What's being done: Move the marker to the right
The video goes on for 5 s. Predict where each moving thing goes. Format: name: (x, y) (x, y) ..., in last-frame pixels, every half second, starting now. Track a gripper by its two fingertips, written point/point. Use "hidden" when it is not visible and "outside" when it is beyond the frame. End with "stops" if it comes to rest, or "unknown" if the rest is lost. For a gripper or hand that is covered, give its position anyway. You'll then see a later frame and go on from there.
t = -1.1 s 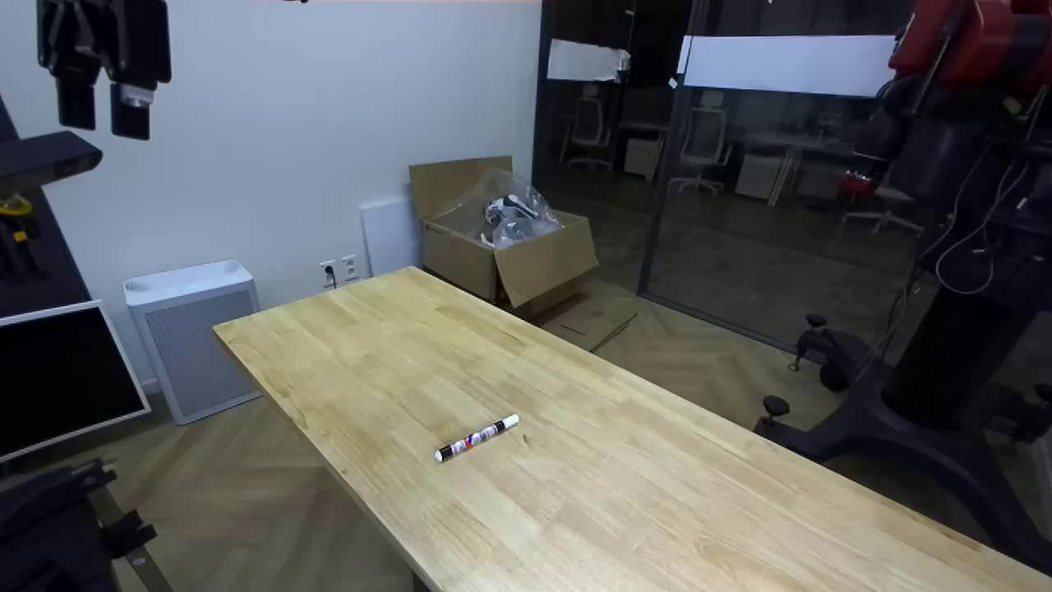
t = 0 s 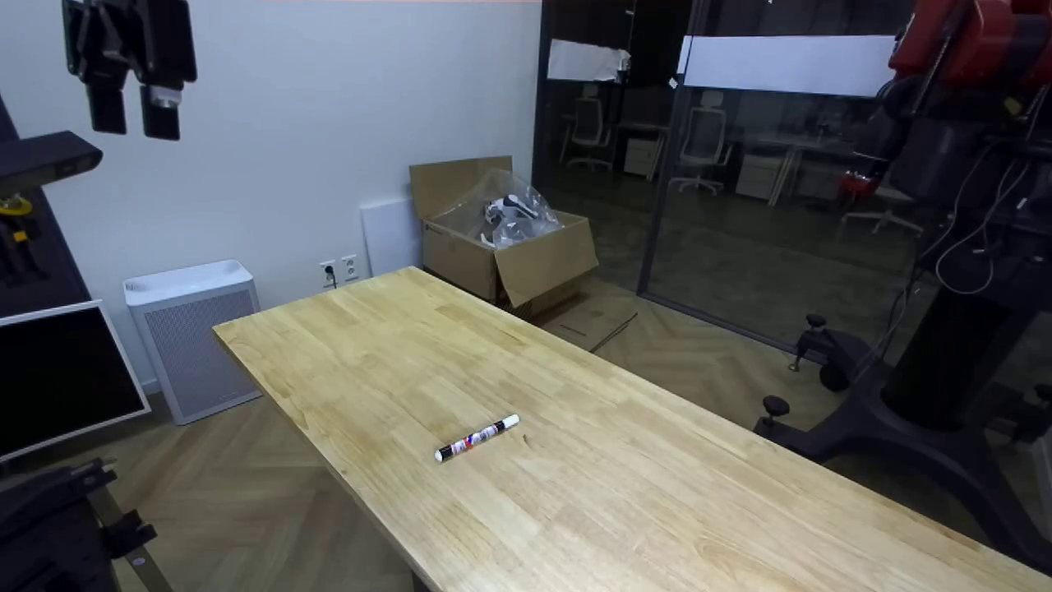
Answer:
gripper: (166, 135)/(116, 130) (331, 179)/(282, 172) (395, 242)/(346, 215) (393, 236)/(343, 210) (436, 245)/(389, 219) (462, 355)/(421, 329) (464, 422)/(429, 389) (456, 434)/(424, 400) (458, 456)/(429, 418) (477, 467)/(450, 429) (481, 461)/(467, 440)

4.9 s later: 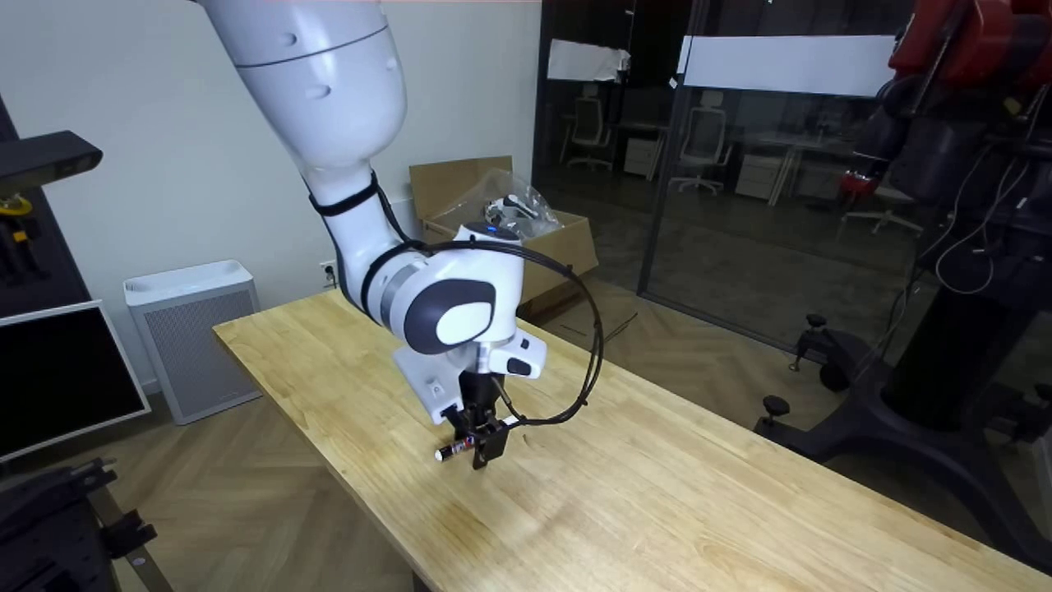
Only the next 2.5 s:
black and white marker: (477, 437) (484, 445) (527, 466) (572, 487) (593, 533) (586, 528)
gripper: (480, 465)/(462, 440) (482, 453)/(477, 446) (498, 455)/(493, 448) (566, 493)/(561, 483) (587, 542)/(581, 527) (597, 544)/(578, 499)

